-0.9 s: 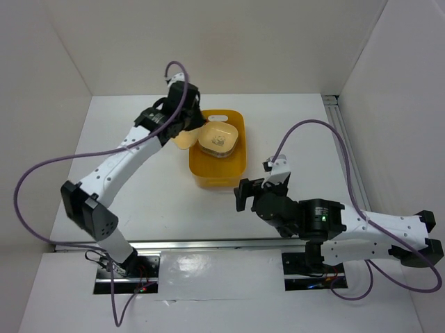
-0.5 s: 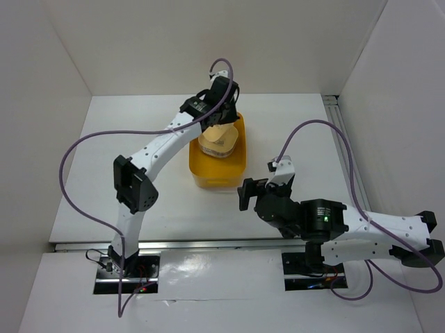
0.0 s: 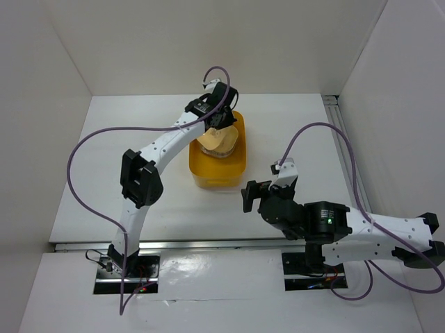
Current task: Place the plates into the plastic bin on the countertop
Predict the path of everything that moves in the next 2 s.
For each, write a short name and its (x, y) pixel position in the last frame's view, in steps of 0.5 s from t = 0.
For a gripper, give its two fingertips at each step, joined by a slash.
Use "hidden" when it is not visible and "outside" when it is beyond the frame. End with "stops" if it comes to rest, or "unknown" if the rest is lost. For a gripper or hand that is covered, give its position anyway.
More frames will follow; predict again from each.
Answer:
robot's left gripper: (230, 122)/(230, 122) (230, 119)/(230, 119) (214, 122)/(236, 111) (145, 175)/(169, 171) (127, 195)/(149, 191)
robot's right gripper: (243, 189)/(270, 184) (239, 192)/(266, 185) (238, 193)/(265, 186) (251, 191)/(278, 188) (258, 197)/(284, 193)

